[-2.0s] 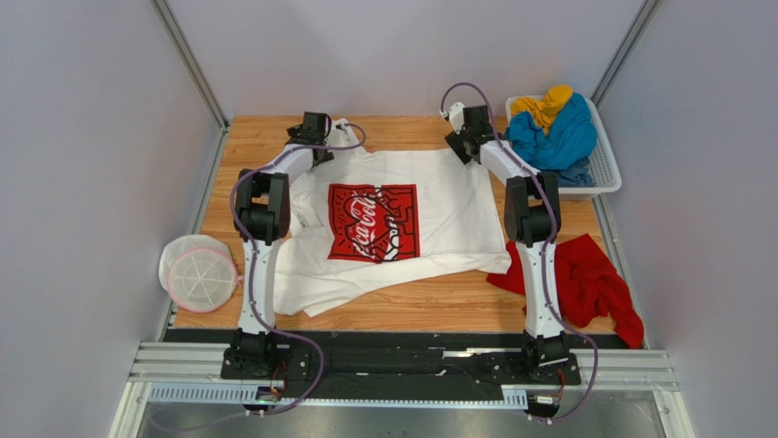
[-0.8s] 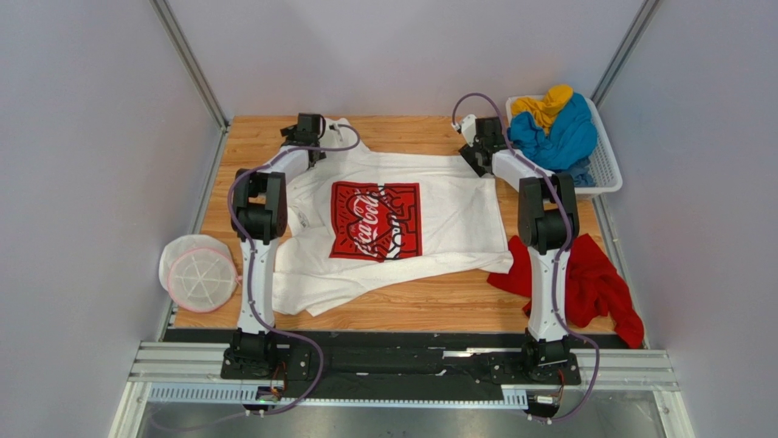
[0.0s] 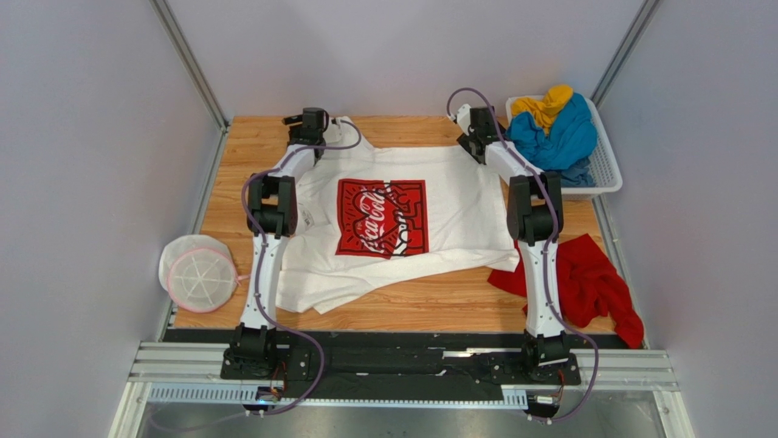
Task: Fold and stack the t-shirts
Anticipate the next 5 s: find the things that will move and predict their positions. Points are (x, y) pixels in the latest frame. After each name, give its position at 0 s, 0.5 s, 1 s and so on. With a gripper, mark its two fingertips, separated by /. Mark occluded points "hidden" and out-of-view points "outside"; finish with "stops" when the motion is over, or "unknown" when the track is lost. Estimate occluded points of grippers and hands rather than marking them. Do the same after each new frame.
robot's left gripper: (284, 122)/(289, 143) (280, 111)/(285, 131) (254, 88)/(270, 112) (271, 165)/(289, 194) (275, 209)/(292, 237) (275, 210)/(292, 239) (279, 213)/(294, 242) (294, 174)/(307, 200) (287, 176)/(298, 202) (273, 166)/(283, 191) (272, 158)/(281, 183)
robot's right gripper: (489, 153)/(505, 138) (489, 148)/(506, 133) (491, 139)/(516, 121) (515, 217)/(538, 197) (520, 257)/(535, 242) (513, 257)/(524, 245) (517, 250)/(518, 249) (520, 246)/(520, 246) (522, 248)/(522, 248) stops

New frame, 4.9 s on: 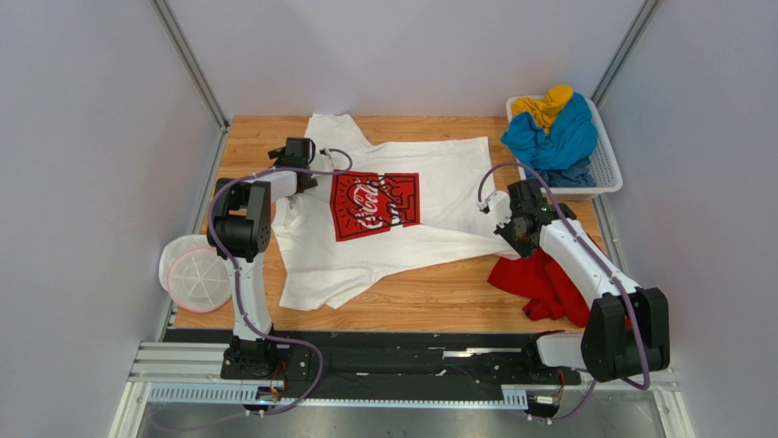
robot's left gripper: (272, 158)/(281, 183) (263, 144)/(278, 170) (300, 198)/(311, 231) (322, 272)/(324, 305) (337, 290)/(335, 321) (340, 293)/(338, 322) (341, 292)/(338, 318) (341, 297)/(340, 306) (332, 291)/(332, 291) (326, 273)/(326, 273) (320, 236)/(320, 236)
robot's right gripper: (525, 250)/(525, 250) (523, 254)/(523, 254) (520, 254)/(520, 254) (519, 252)/(519, 252) (520, 251)/(520, 251) (520, 251)/(520, 251) (520, 254)/(520, 254) (521, 253)/(521, 253) (522, 254)/(522, 254) (523, 242)/(523, 242) (520, 221)/(520, 221)

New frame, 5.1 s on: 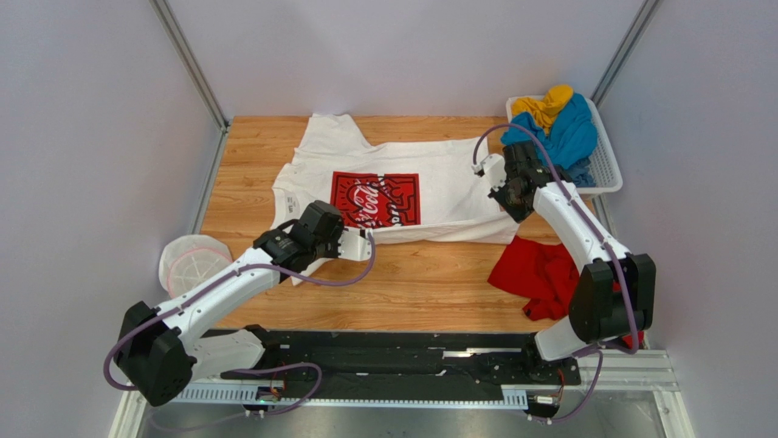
robot's left gripper: (320, 232)/(320, 232) (316, 204)/(316, 204) (325, 181)/(325, 181) (328, 175)/(328, 175) (315, 183)/(315, 183) (314, 204)/(314, 204) (307, 217)/(307, 217) (305, 232)/(305, 232) (310, 234)/(310, 234) (313, 212)/(313, 212) (318, 205)/(318, 205)
robot's right gripper: (519, 216)/(519, 216) (503, 185)/(503, 185) (498, 193)/(498, 193) (499, 194)/(499, 194) (511, 202)/(511, 202) (520, 221)/(520, 221) (520, 236)/(520, 236) (521, 237)/(521, 237) (518, 230)/(518, 230) (511, 216)/(511, 216) (503, 213)/(503, 213)

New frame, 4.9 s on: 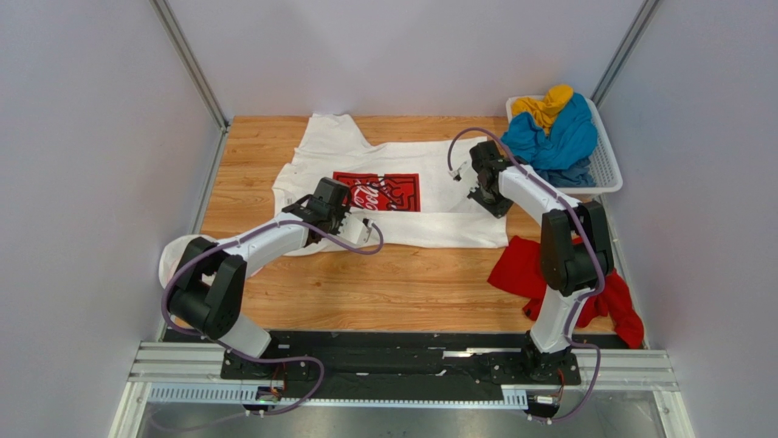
robot's left gripper: (318, 205)/(318, 205) (318, 205)/(318, 205) (318, 196)/(318, 196) (321, 195)/(321, 195) (327, 179)/(326, 182) (323, 156)/(319, 180) (286, 158)/(293, 183) (293, 182)/(301, 203) (279, 202)/(289, 219) (289, 212)/(298, 221) (290, 215)/(299, 222)
robot's right gripper: (504, 214)/(504, 214) (498, 205)/(498, 205) (497, 199)/(497, 199) (495, 204)/(502, 196) (496, 214)/(504, 206) (499, 221)/(506, 213) (497, 228)/(505, 220) (497, 233)/(505, 225) stops

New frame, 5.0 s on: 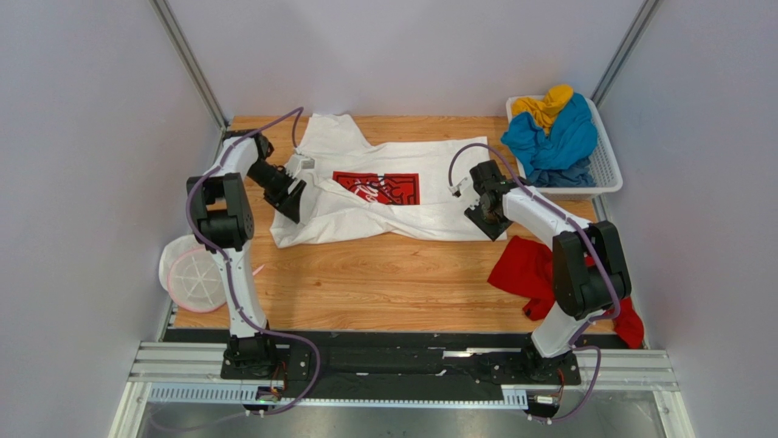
robot's left gripper: (290, 214)/(299, 222) (296, 212)/(305, 219) (299, 214)/(302, 216) (298, 215)/(298, 215) (284, 201)/(284, 201) (276, 199)/(276, 199) (297, 185)/(303, 194) (321, 170)/(325, 180) (326, 173)/(331, 183) (331, 180)/(333, 184) (338, 181)/(338, 181)

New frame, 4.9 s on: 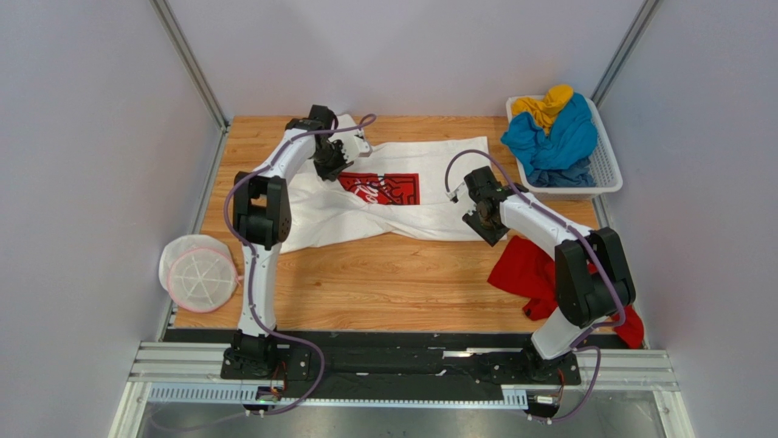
white t-shirt with red Coca-Cola print: (383, 189) (384, 187) (384, 187) (384, 187) (384, 187) (384, 187) (384, 190) (384, 192) (383, 196) (382, 201) (381, 208)
robot's left gripper: (337, 181)/(337, 181) (349, 168)/(349, 168) (342, 153)/(346, 163) (326, 154)/(336, 175) (307, 186)/(319, 212) (302, 205)/(312, 231) (294, 211)/(304, 237) (290, 212)/(300, 238) (286, 218)/(296, 244) (283, 226)/(293, 252) (281, 235)/(291, 262)
robot's right gripper: (494, 241)/(503, 232) (494, 241)/(503, 232) (494, 241)/(502, 233) (494, 242)/(502, 234) (491, 235)/(499, 227) (485, 228)/(493, 219) (489, 225)/(496, 217) (494, 228)/(501, 220) (494, 239)/(502, 231) (493, 243)/(501, 235) (490, 260)/(498, 251)

